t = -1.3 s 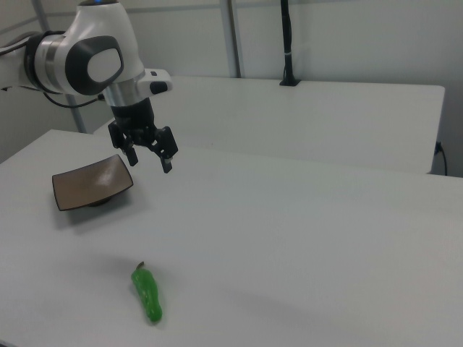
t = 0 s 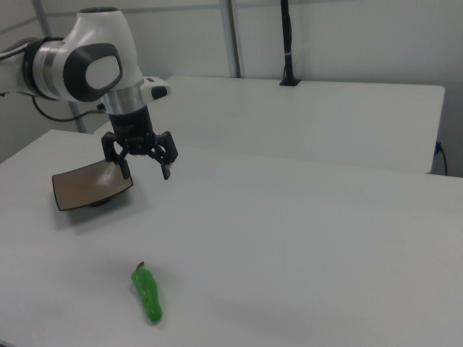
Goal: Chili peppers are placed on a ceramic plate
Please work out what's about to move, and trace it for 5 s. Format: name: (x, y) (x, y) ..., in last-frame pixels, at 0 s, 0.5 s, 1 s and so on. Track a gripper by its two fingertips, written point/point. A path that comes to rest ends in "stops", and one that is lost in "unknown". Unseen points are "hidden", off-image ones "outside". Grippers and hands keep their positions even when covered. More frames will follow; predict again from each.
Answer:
green chili pepper: (147, 293) (147, 293) (147, 293) (147, 293) (146, 293) (144, 292) (147, 280) (148, 264) (123, 212) (99, 176) (86, 169)
gripper: (167, 177)/(131, 176) (159, 200)/(119, 204) (154, 234)/(113, 237) (157, 262)/(117, 266) (165, 275)/(127, 279) (157, 283)/(137, 285) (157, 283)/(140, 284) (164, 256)/(147, 258) (148, 197)/(132, 196) (109, 164)/(95, 160) (99, 170)/(89, 162)

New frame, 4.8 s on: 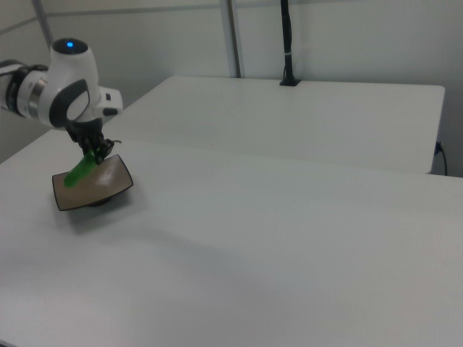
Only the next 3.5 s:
green chili pepper: (84, 167) (89, 174) (95, 180) (99, 186) stops
gripper: (100, 163)/(89, 156) (102, 178)/(91, 167) (103, 176)/(85, 157) (99, 185)/(77, 174) (120, 184)/(91, 182) (143, 170)/(112, 168) (152, 170)/(120, 164) (151, 171)/(119, 164)

